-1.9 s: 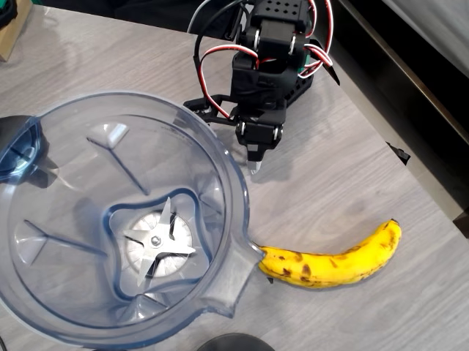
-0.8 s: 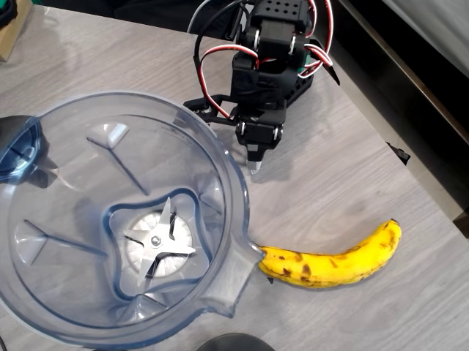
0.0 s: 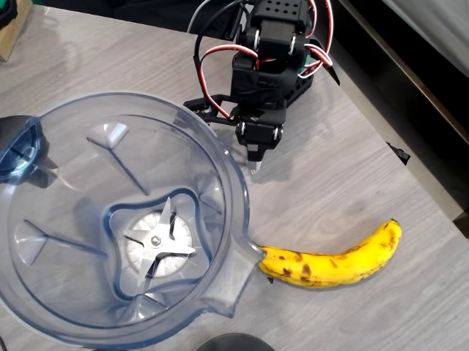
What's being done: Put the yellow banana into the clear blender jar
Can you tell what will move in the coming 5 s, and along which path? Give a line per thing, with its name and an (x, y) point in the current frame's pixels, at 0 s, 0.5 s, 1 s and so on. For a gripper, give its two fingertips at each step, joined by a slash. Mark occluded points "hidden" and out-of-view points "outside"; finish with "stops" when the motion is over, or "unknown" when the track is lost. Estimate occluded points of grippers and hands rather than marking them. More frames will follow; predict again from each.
yellow banana with brown spots: (332, 265) (332, 265) (332, 265) (332, 265) (332, 265) (332, 265) (332, 265) (332, 265) (332, 264) (334, 264) (346, 265)
gripper: (253, 168)/(253, 168) (259, 168)/(259, 168) (293, 170)/(293, 170) (339, 168)/(339, 168) (407, 188)/(407, 188) (374, 221)/(391, 243) (362, 236)/(379, 263) (359, 239)/(379, 269) (360, 243)/(377, 270) (361, 241)/(373, 259) (376, 244)/(390, 263)

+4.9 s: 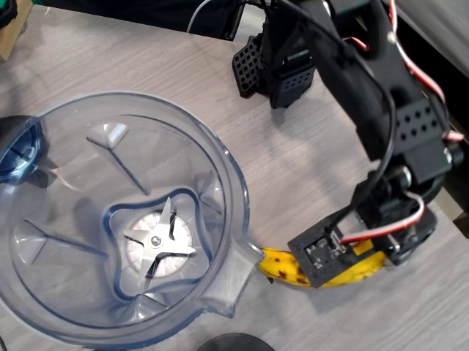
yellow banana with brown spots: (338, 263) (378, 271) (421, 234) (405, 156) (329, 85) (203, 30) (150, 71) (148, 141) (144, 166) (135, 192) (110, 214)
gripper: (370, 244)/(383, 263) (408, 240)/(427, 258) (452, 195)/outside (449, 105)/outside (439, 20)/outside outside (192, 114)/(194, 82) (174, 180)/(171, 158) (177, 206)/(172, 192) (176, 202)/(169, 179) (172, 206)/(160, 188)

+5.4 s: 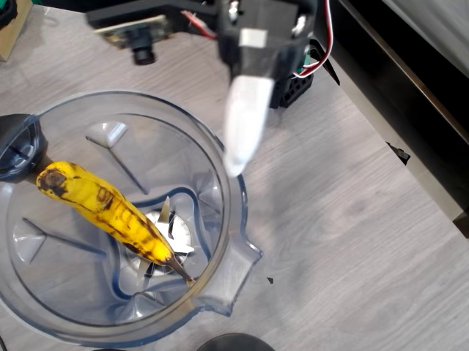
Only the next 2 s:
gripper: (228, 182)/(221, 185) (269, 162)/(269, 181) (265, 179)/(264, 207) (262, 183)/(260, 195) (253, 178)/(253, 179)

